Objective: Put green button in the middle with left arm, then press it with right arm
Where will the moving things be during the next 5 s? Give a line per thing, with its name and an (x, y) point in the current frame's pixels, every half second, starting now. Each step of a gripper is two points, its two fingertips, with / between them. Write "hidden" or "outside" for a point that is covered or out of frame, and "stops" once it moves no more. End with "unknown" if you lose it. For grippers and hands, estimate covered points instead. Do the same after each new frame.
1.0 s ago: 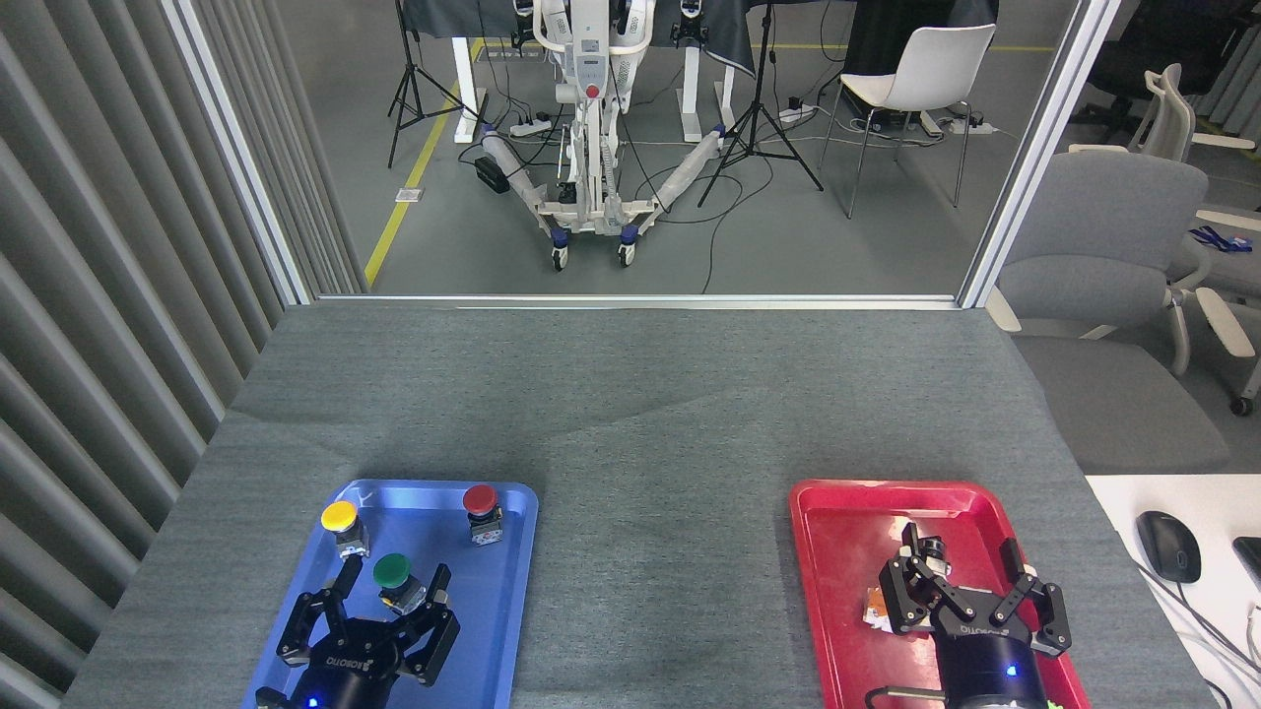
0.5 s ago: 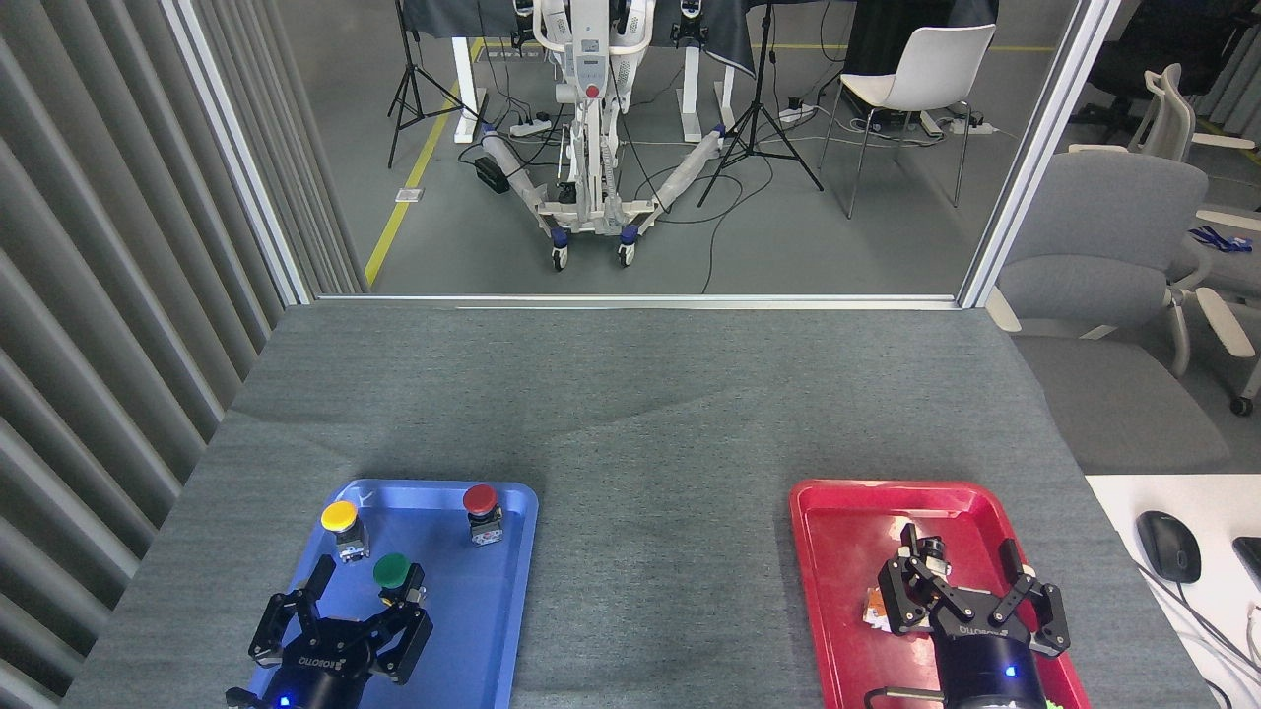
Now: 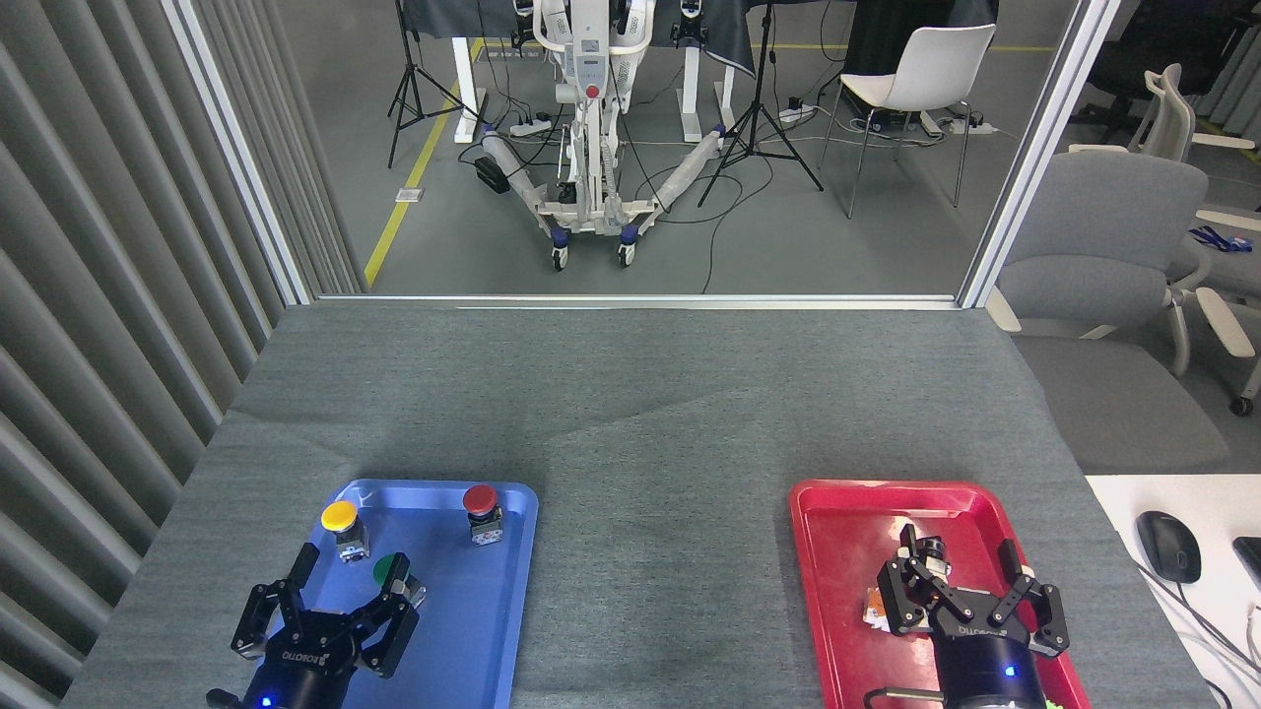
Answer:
green push button: (398, 585) (398, 585) (398, 585) (398, 585) (398, 585) (398, 583) (415, 542) (653, 558) (666, 574) (678, 593) (678, 593)
robot's left gripper: (313, 538)/(396, 546) (310, 542)/(392, 556) (312, 564)/(387, 587) (326, 585)/(393, 609) (361, 564)/(421, 592) (397, 569)/(404, 572) (421, 519)/(421, 519) (667, 544)/(667, 544) (676, 562)/(676, 562) (655, 551)/(704, 609) (594, 550)/(650, 610)

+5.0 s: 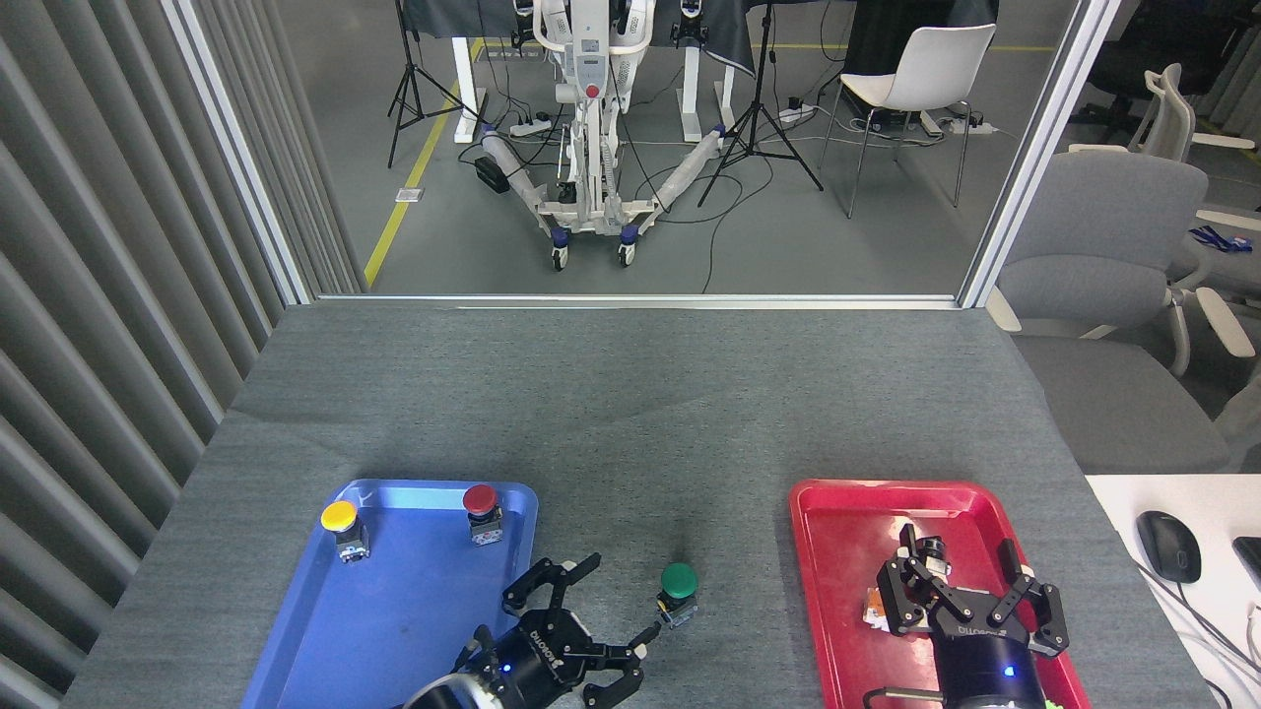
robot's left gripper: (595, 550)/(652, 610) (244, 557)/(329, 557) (225, 578)/(307, 579) (226, 578)/(308, 580) (225, 574)/(307, 576) (228, 566)/(309, 568) (226, 565)/(308, 567) (227, 564)/(309, 566) (225, 554)/(307, 556) (224, 561)/(306, 564) (237, 569)/(317, 576)
robot's right gripper: (1000, 539)/(909, 527) (998, 539)/(907, 528) (998, 539)/(907, 528) (999, 541)/(908, 529) (891, 520)/(860, 519) (727, 527)/(720, 529) (673, 557)/(666, 560) (674, 565)/(666, 568) (726, 525)/(651, 543) (846, 525)/(765, 526) (914, 534)/(830, 532)

